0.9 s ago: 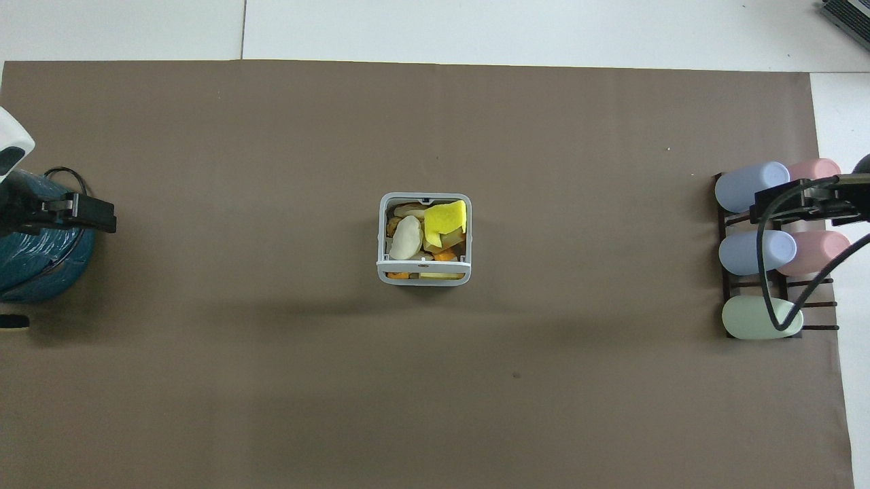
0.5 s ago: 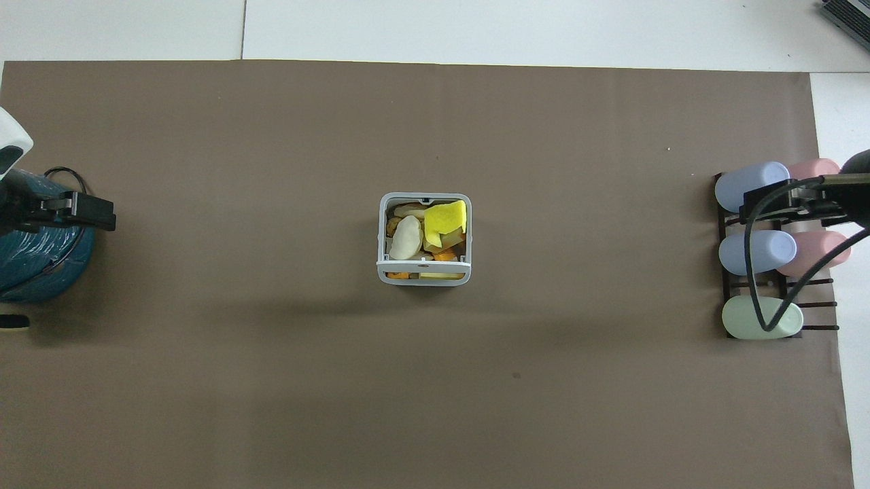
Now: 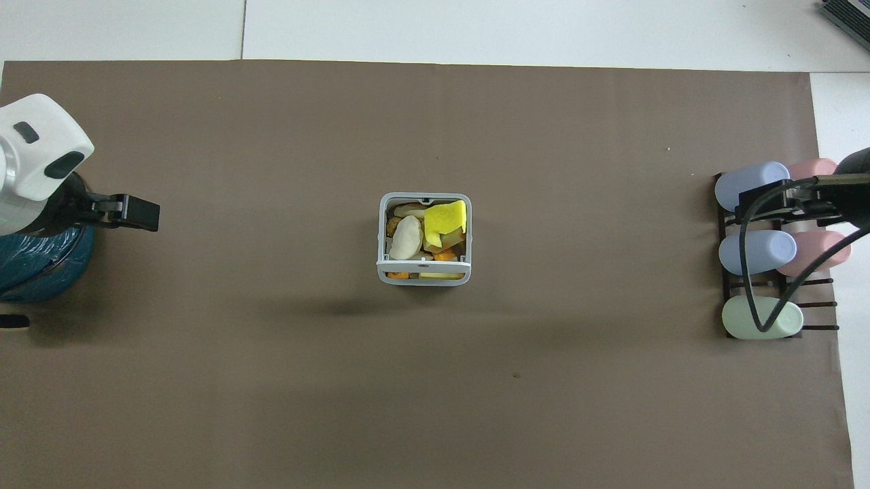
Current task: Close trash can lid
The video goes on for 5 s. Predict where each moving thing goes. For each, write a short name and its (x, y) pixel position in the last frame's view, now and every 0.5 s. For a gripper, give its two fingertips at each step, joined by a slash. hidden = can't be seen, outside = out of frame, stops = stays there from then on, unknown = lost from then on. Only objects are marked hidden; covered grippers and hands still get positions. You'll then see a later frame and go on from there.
white trash can lid: (424, 268) (424, 268) (424, 268) (424, 265) (424, 252) (424, 243) stops
robot's left gripper: (152, 221)/(81, 218) (250, 245)/(208, 242) (334, 281)/(334, 281) (397, 288)/(397, 288) (423, 246)/(422, 246) (414, 219)/(413, 220) (424, 209)/(423, 209) (427, 206)/(426, 206) (425, 208)/(424, 208) (357, 239)/(342, 241) (249, 226)/(191, 226)

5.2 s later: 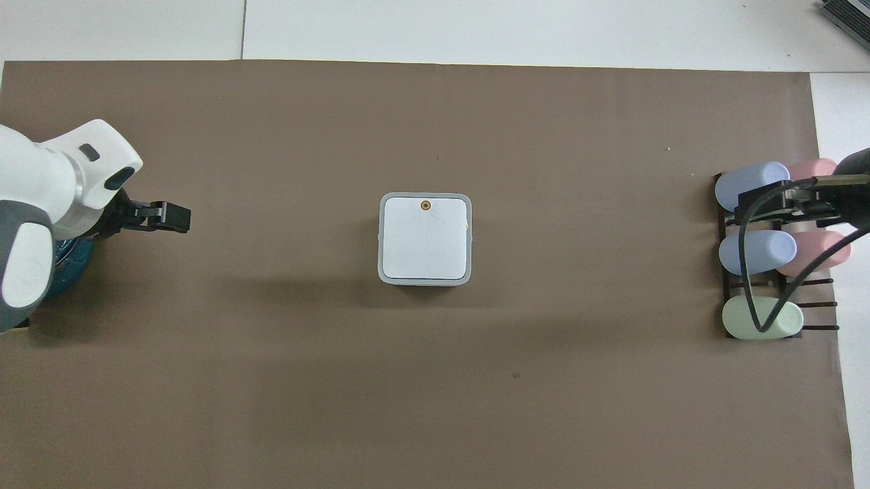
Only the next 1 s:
robot's left gripper: (187, 224)/(125, 223) (102, 217)/(28, 221) (59, 219)/outside

